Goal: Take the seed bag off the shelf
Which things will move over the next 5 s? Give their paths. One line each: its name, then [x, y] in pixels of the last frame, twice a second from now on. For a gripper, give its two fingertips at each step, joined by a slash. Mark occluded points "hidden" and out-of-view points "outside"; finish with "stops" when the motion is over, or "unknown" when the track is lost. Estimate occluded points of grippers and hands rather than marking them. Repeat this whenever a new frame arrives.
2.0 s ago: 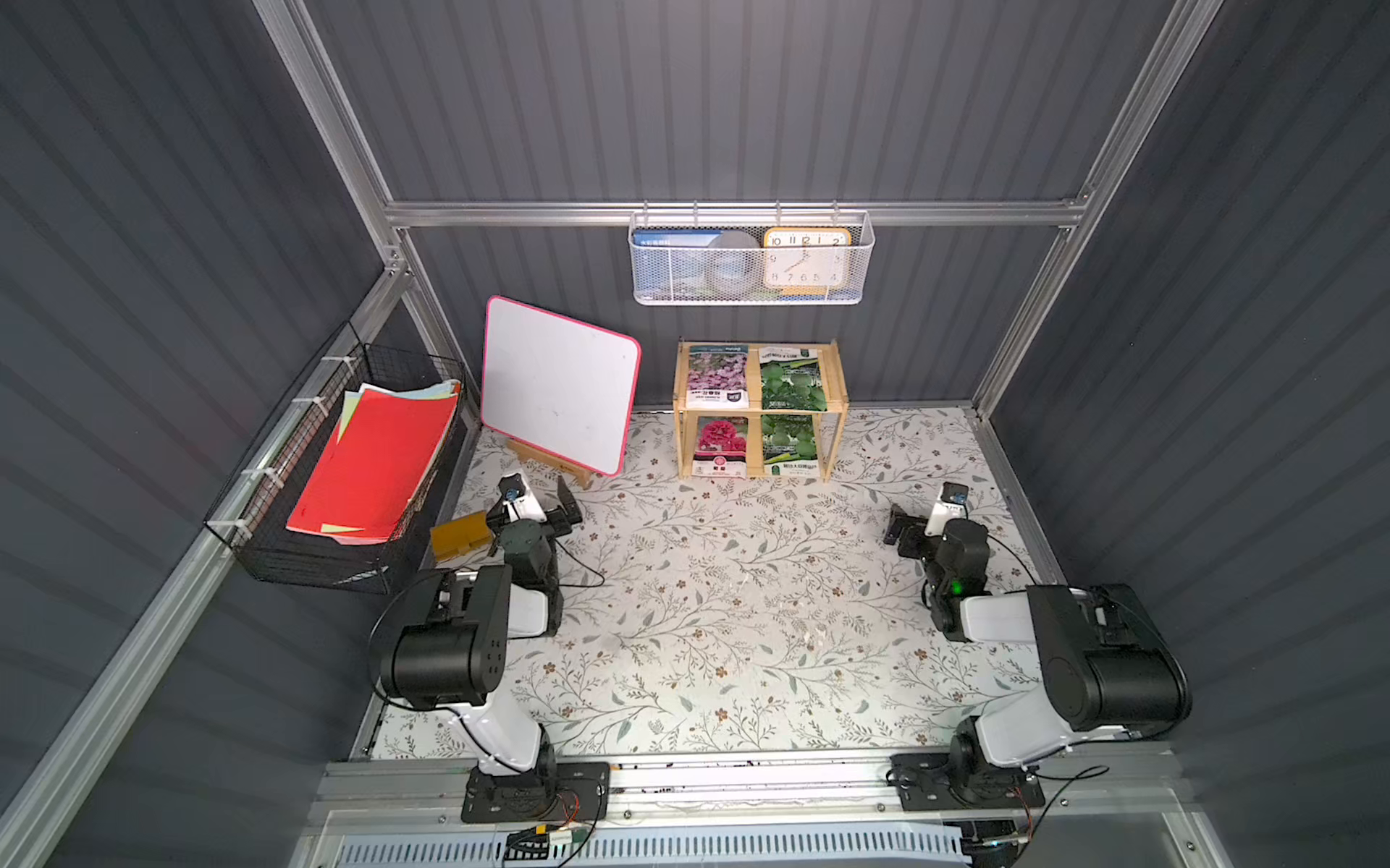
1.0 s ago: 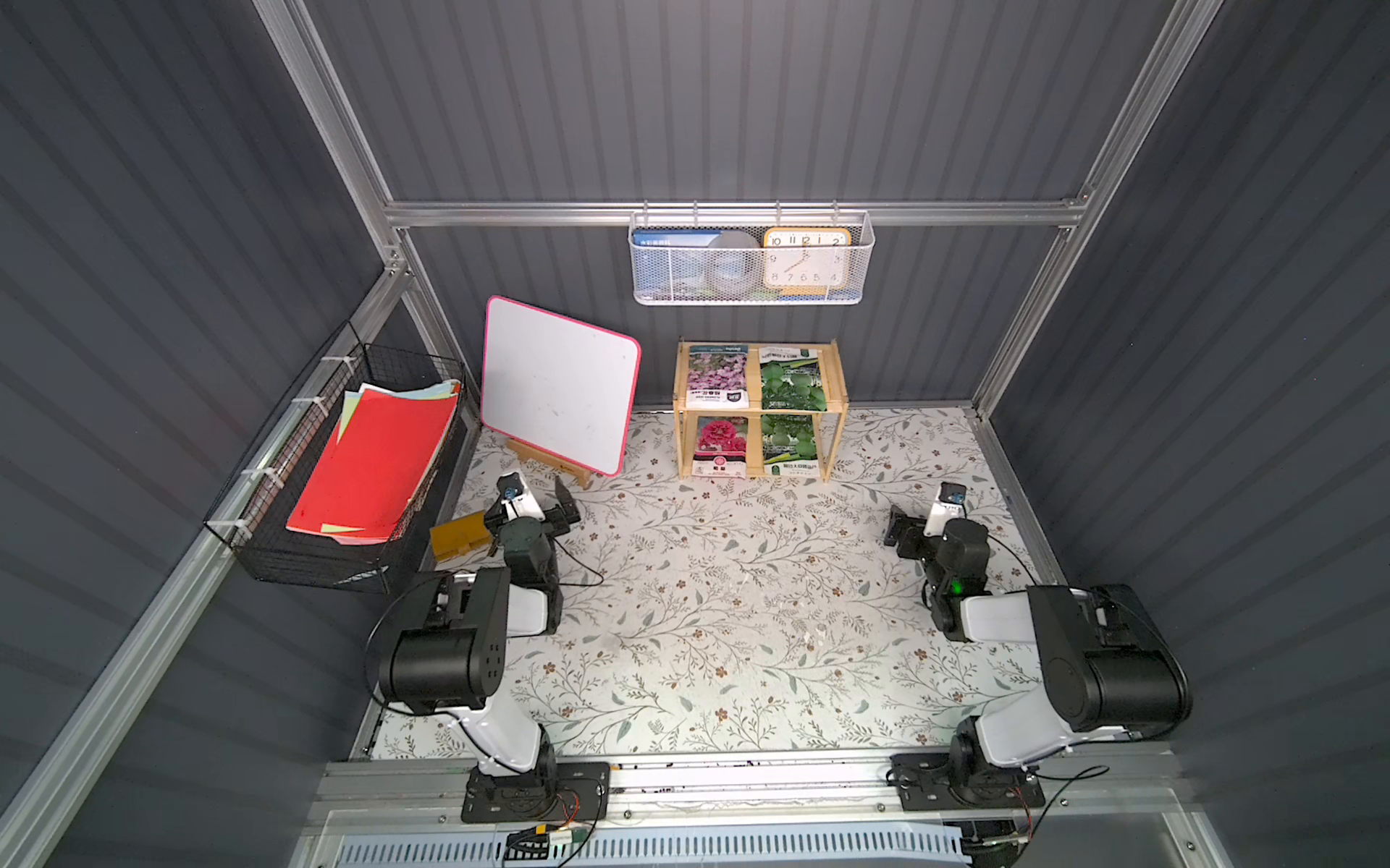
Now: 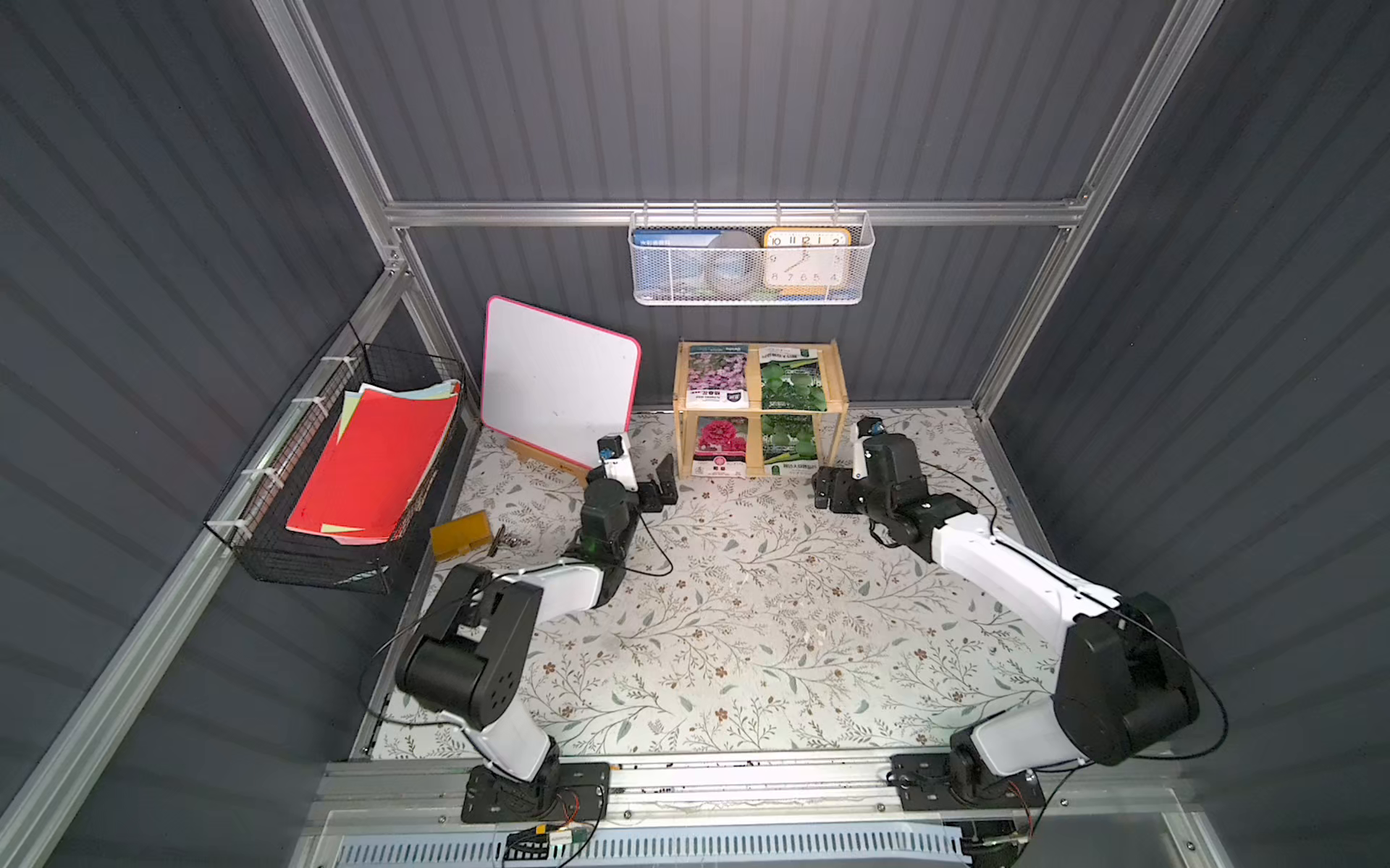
wooden two-tier shelf: [758, 410] [758, 410] [758, 410] [758, 410] [758, 410] [758, 410] [757, 410] [756, 410] [756, 416] [756, 434] [758, 464]
green gourd seed bag: [790, 380] [790, 380] [790, 380] [790, 380] [790, 380] [790, 380] [790, 378] [790, 378] [790, 384] [791, 404] [795, 436]
purple flower seed bag: [717, 378] [717, 378] [717, 378] [717, 378] [717, 378] [717, 378] [715, 376] [715, 377] [714, 384] [712, 402] [712, 436]
red flower seed bag: [721, 443] [721, 443] [721, 443] [721, 443] [721, 443] [721, 443] [721, 443] [721, 443] [720, 450] [719, 469] [719, 501]
green leafy seed bag: [788, 443] [788, 443] [788, 443] [788, 443] [788, 443] [788, 443] [788, 441] [788, 441] [788, 447] [789, 467] [793, 499]
robot's left gripper: [621, 454]/[669, 454] [642, 429]/[690, 435] [650, 421]/[697, 429] [659, 414]/[699, 420] [666, 413]/[696, 418] [671, 417]/[695, 421] [673, 417]/[695, 420] [680, 413]/[689, 414] [679, 415]/[684, 415] [677, 438]/[682, 439] [676, 476]/[682, 477]
robot's right gripper: [814, 474]/[859, 475] [812, 463]/[857, 464] [820, 452]/[862, 454] [824, 451]/[860, 454] [825, 445]/[851, 447] [830, 438]/[847, 439] [827, 440]/[846, 441] [828, 436]/[836, 436] [829, 444]/[837, 444] [828, 464]/[836, 465] [833, 499]/[842, 501]

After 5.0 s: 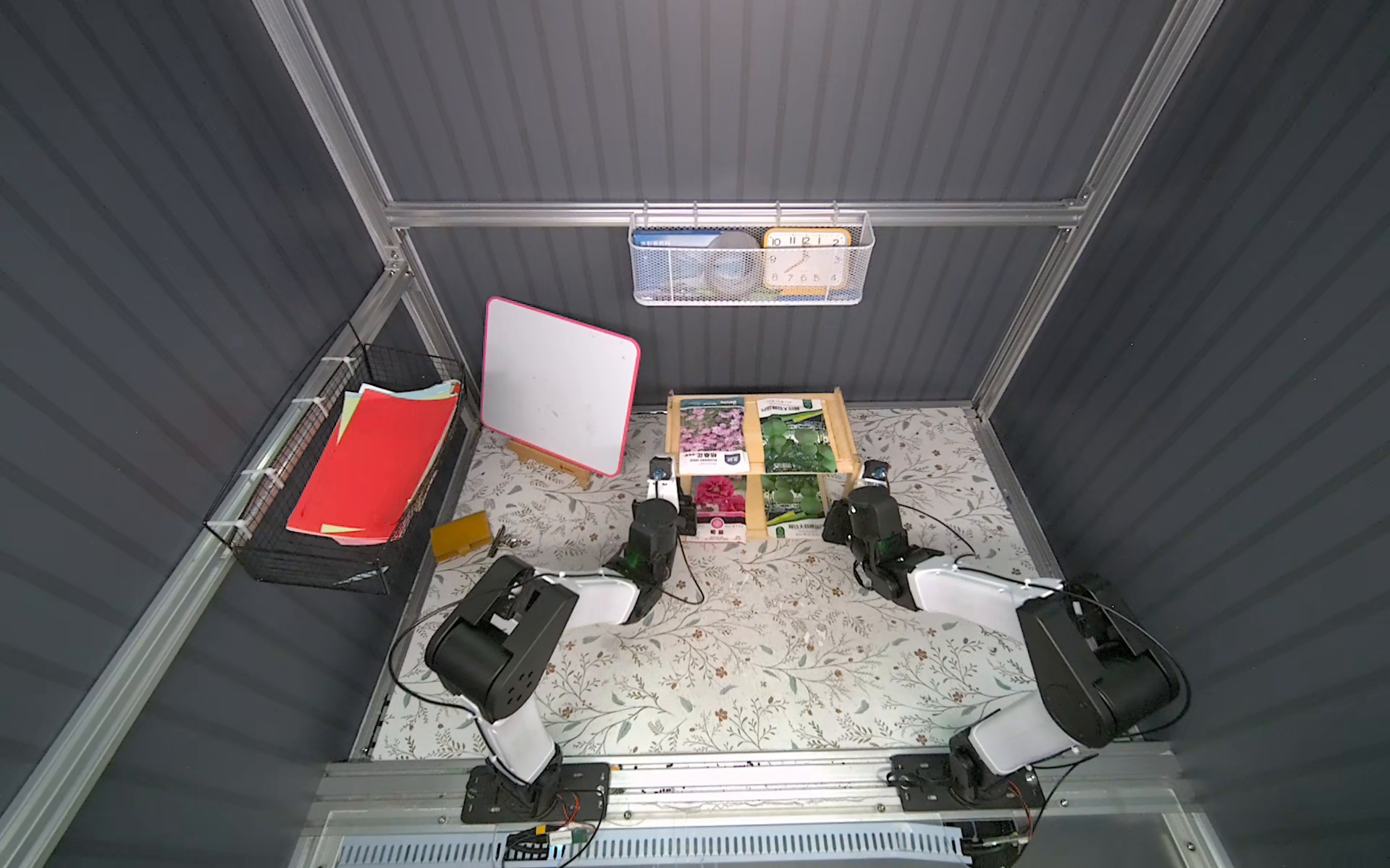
robot's left gripper: [676, 476]/[682, 477] [673, 499]/[679, 500] [673, 502]/[682, 501] [673, 501]/[701, 500] [667, 509]/[714, 510] [658, 520]/[710, 521] [653, 538]/[706, 540] [640, 481]/[694, 469] [614, 443]/[666, 421] stops
robot's right gripper: [833, 499]/[842, 501] [833, 513]/[842, 514] [834, 515]/[843, 517] [834, 515]/[843, 517] [816, 543]/[851, 549] [813, 544]/[855, 548] [789, 589]/[831, 593] [768, 535]/[803, 551] [809, 492]/[829, 518] [789, 489]/[804, 513] [796, 484]/[807, 504]

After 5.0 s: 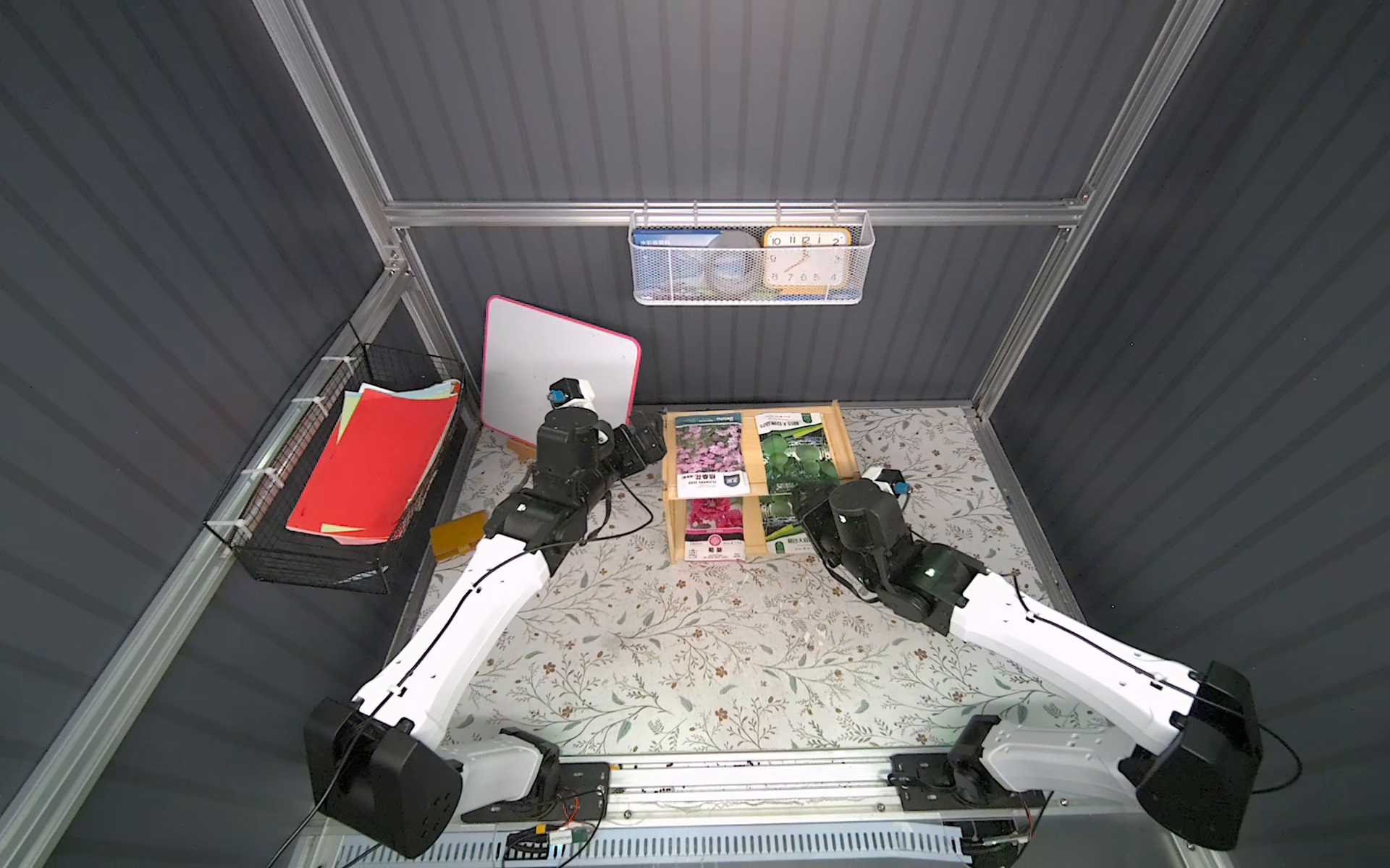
robot's right gripper: [796, 484]/[807, 504] [791, 482]/[800, 499] [791, 470]/[799, 484] [787, 471]/[794, 485] [789, 474]/[796, 488] [790, 475]/[797, 489] [788, 477]/[795, 489] [791, 474]/[797, 485] [793, 466]/[798, 476] [799, 474]/[799, 474] [808, 462]/[808, 462]

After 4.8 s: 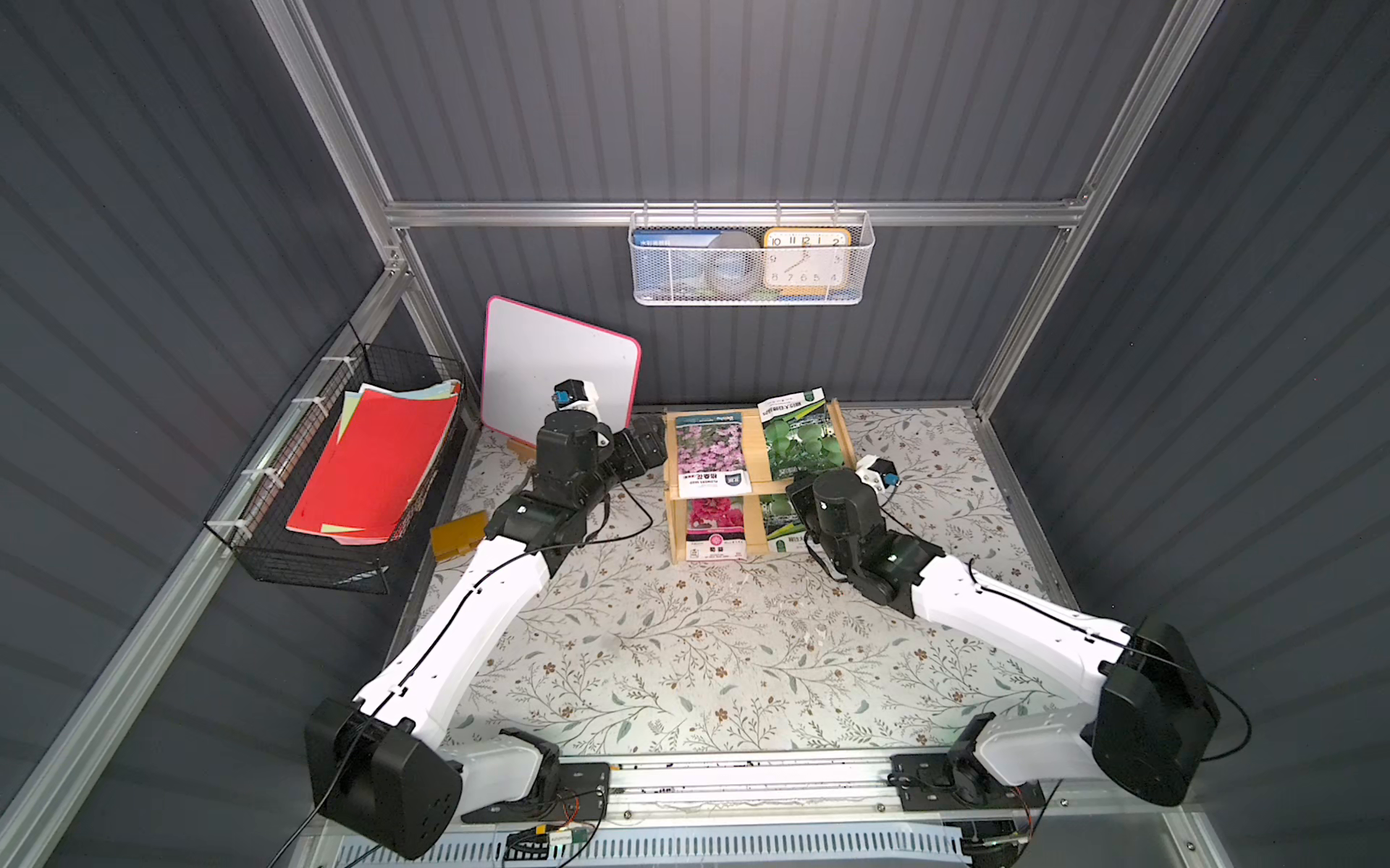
green gourd seed bag: [801, 434] [820, 434] [827, 449] [823, 448] [819, 447] [814, 445] [801, 447] [799, 448] [807, 447] [814, 440] [808, 453]
robot's left gripper: [611, 437]/[660, 419] [606, 435]/[655, 417] [609, 435]/[658, 418] [680, 454]/[711, 448] [761, 508]/[776, 489] [772, 509]/[786, 480] [785, 503]/[799, 471] [789, 487]/[796, 466] [793, 472]/[797, 461] [797, 462]/[797, 462] [798, 447]/[798, 447]
robot's right gripper: [801, 470]/[801, 470] [820, 454]/[820, 454] [834, 478]/[834, 478] [829, 483]/[829, 483] [823, 482]/[823, 482] [820, 471]/[820, 471] [807, 468]/[807, 468] [808, 471]/[808, 471] [815, 477]/[815, 477] [815, 483]/[815, 483] [860, 479]/[873, 503]

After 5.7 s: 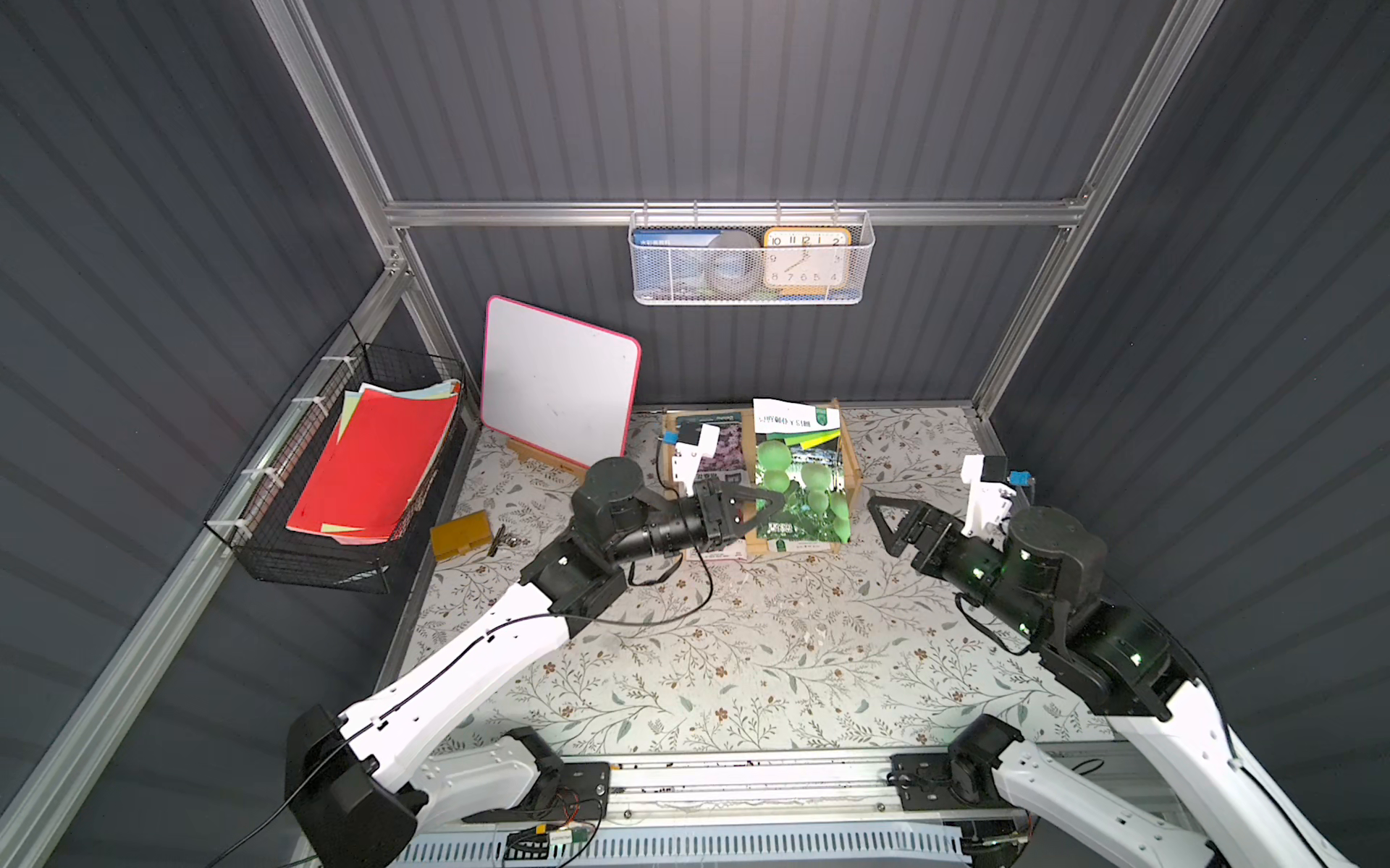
green gourd seed bag: [799, 471] [769, 578] [755, 604] [754, 623] stops
robot's left gripper: [784, 504]/[784, 504] [760, 604]/[760, 604] [747, 619]/[747, 619] [747, 641]/[747, 641] [744, 655]/[744, 655] [743, 656]/[758, 642] [713, 649]/[747, 627] [700, 580]/[741, 558] [631, 501]/[676, 472] [615, 461]/[656, 439] [618, 451]/[657, 430]
robot's right gripper: [871, 500]/[907, 513] [879, 488]/[915, 502] [875, 489]/[910, 502] [869, 487]/[903, 501] [864, 491]/[898, 505] [862, 494]/[896, 507] [861, 498]/[893, 511] [820, 499]/[850, 511] [754, 478]/[785, 489] [740, 484]/[765, 505] [728, 471]/[751, 493]

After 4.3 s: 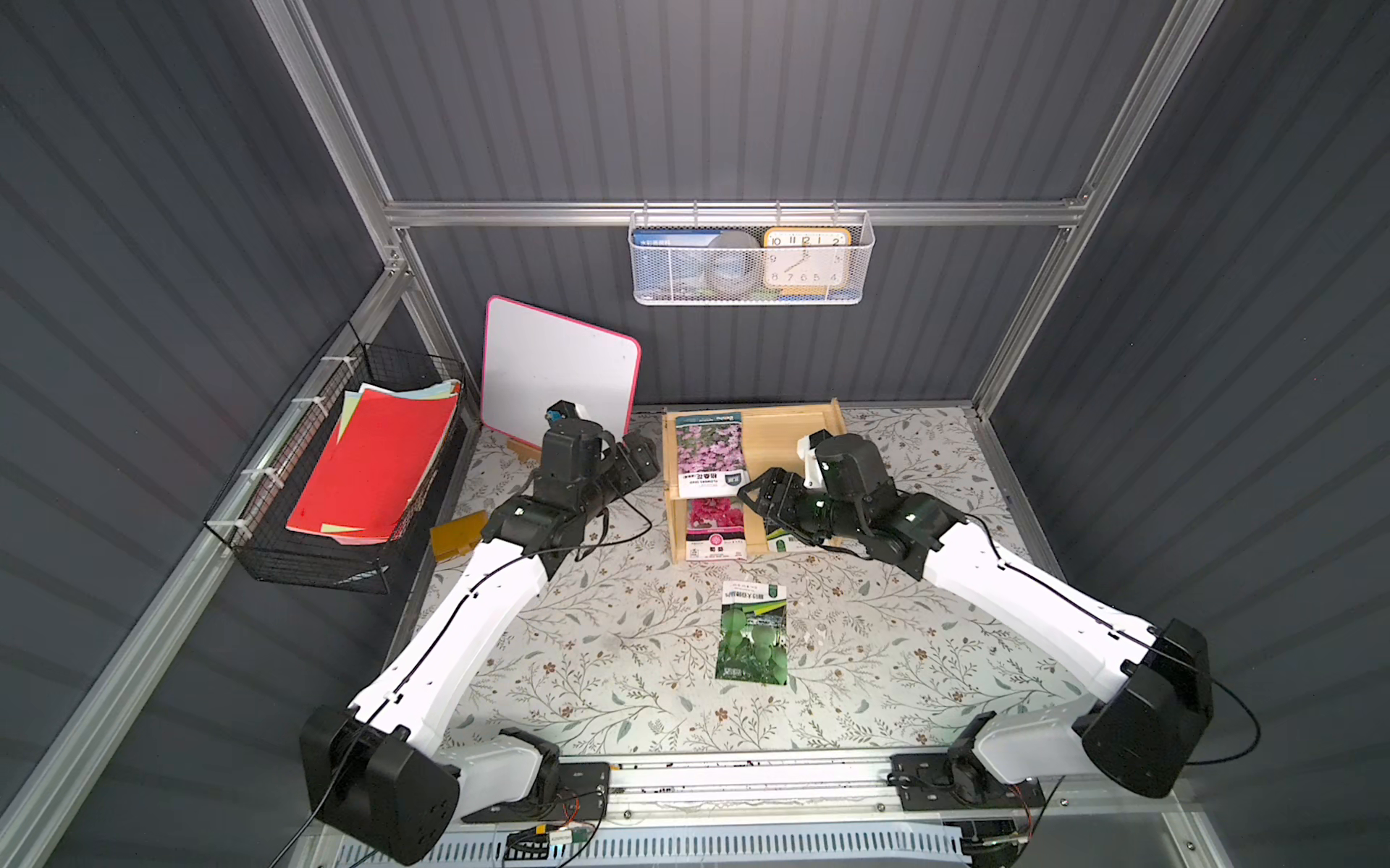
purple flower seed bag: [712, 456] [712, 456] [712, 456] [712, 456] [709, 454] [704, 449] [699, 443] [697, 441] [718, 439] [775, 444] [810, 478]
robot's left gripper: [608, 465]/[651, 440] [614, 452]/[653, 431] [621, 449]/[659, 429] [627, 449]/[664, 430] [634, 453]/[669, 435] [636, 455]/[670, 438] [636, 455]/[670, 439] [636, 459]/[671, 442] [643, 456]/[676, 441] [635, 444]/[669, 429] [633, 443]/[667, 428]
robot's right gripper: [740, 486]/[769, 504] [732, 476]/[755, 498] [728, 467]/[750, 489] [729, 461]/[751, 483] [725, 456]/[744, 477] [719, 455]/[732, 471] [715, 458]/[720, 465] [717, 464]/[717, 464] [736, 458]/[736, 458] [782, 451]/[782, 451] [822, 471]/[822, 471]

